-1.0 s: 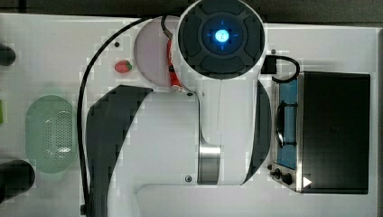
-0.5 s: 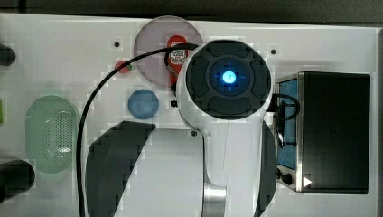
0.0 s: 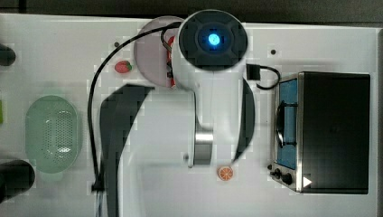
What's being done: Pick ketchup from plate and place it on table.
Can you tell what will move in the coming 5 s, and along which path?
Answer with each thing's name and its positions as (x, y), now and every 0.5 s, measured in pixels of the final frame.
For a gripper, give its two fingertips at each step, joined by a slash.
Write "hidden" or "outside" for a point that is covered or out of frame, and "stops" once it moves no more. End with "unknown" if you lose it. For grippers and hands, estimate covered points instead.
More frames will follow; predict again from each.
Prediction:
red ketchup bottle: (177, 62) hidden hidden hidden hidden hidden hidden (182, 73) hidden hidden (203, 133)
gripper: (210, 104)/(183, 78) (201, 94)/(175, 81) (199, 78)/(172, 73) (192, 70)/(167, 67) (190, 71)/(167, 69) (186, 60)/(170, 59) (188, 65)/(171, 64) (203, 69)/(181, 64) (217, 93)/(195, 82) (213, 126)/(197, 115) (212, 139)/(193, 126)

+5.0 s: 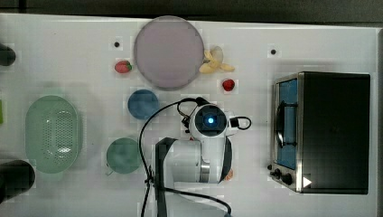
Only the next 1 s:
gripper: (212, 139)/(193, 126) (215, 131)/(194, 116) (226, 110)/(200, 88)

